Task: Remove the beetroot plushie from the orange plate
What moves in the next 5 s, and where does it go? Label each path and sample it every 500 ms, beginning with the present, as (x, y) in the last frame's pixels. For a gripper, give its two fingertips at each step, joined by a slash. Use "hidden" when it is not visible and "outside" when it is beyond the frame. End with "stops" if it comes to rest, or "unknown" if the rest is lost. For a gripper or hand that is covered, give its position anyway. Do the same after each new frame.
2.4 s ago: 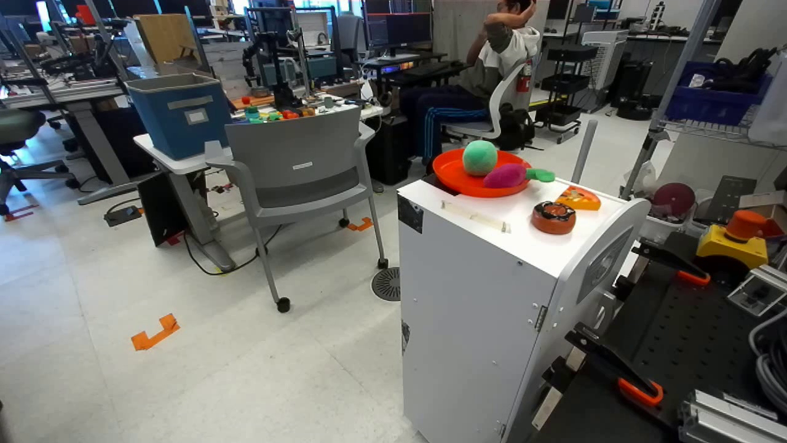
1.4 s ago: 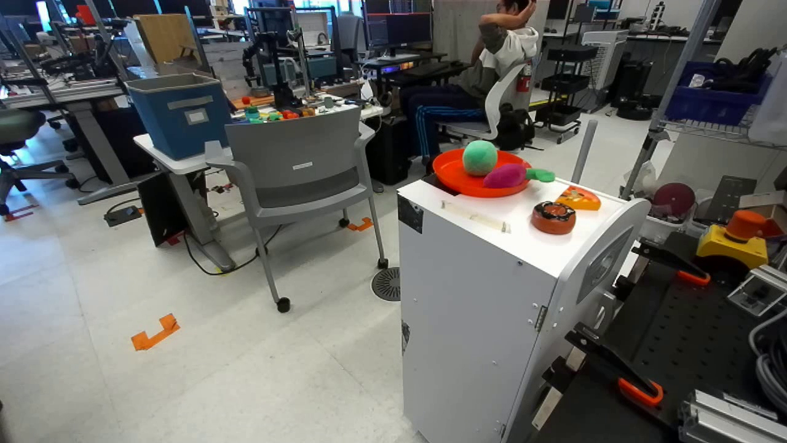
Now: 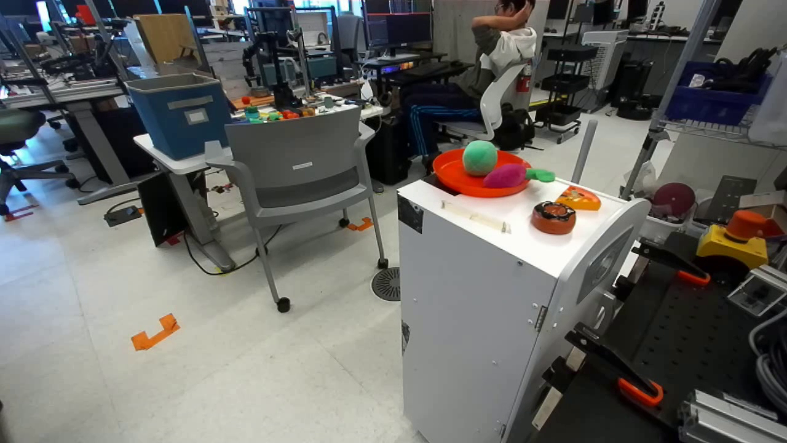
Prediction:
gripper: (637, 17)/(606, 24) (626, 16)/(586, 26) (587, 31)/(540, 40) (571, 39)/(526, 49) (555, 34)/(513, 39) (568, 37)/(527, 43) (572, 42)/(529, 56) (544, 54)/(499, 67) (527, 64)/(483, 73) (537, 69)/(498, 85) (536, 72)/(499, 91)

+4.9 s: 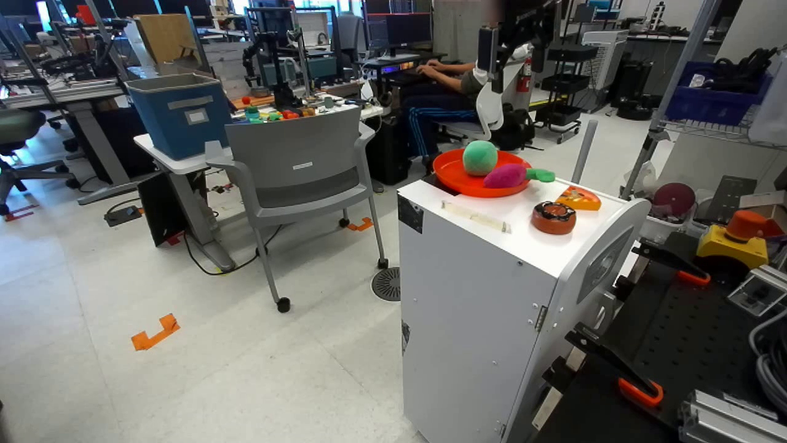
gripper: (535, 72)/(499, 91) (536, 73)/(499, 92) (533, 96)/(499, 118) (530, 121)/(495, 141) (531, 131)/(496, 148) (536, 141)/(495, 157) (541, 149)/(499, 165) (542, 161)/(501, 178) (538, 158)/(496, 175) (532, 153)/(488, 168) (527, 157)/(482, 172)

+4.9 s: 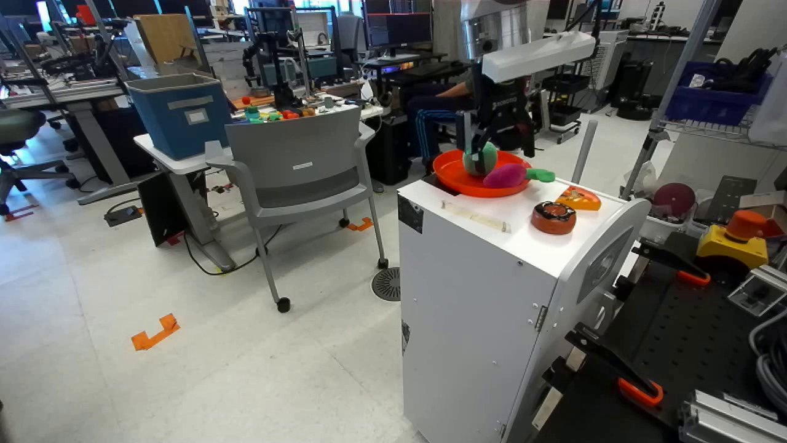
purple beetroot plushie with green leaves: (514, 176) (514, 176) (514, 176) (516, 176) (512, 173) (510, 170) (515, 163) (532, 153) (558, 146) (584, 139) (597, 138)
gripper: (527, 157)/(483, 172) (525, 157)/(481, 173) (525, 163)/(482, 179) (523, 167)/(484, 183) (510, 175)/(495, 181) (504, 176)/(498, 179) (504, 168)/(498, 170) (527, 155)/(521, 157) (552, 147)/(545, 149) (579, 143)/(571, 144) (598, 142)/(590, 143)

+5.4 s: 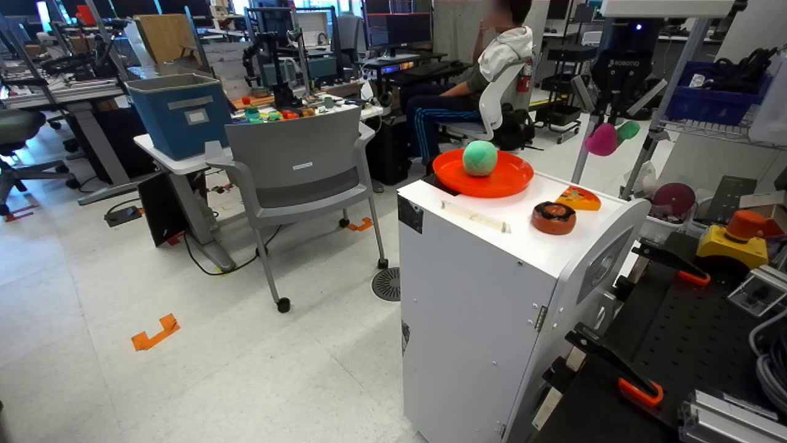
gripper: (606, 141)/(598, 141) (599, 136)/(591, 135) (598, 135)/(591, 134) (615, 142)/(591, 138) (631, 139)/(580, 132) (632, 139)/(579, 132) (626, 137)/(570, 134) (611, 128)/(556, 134) (592, 122)/(542, 137) (585, 124)/(537, 141) (585, 124)/(537, 141)

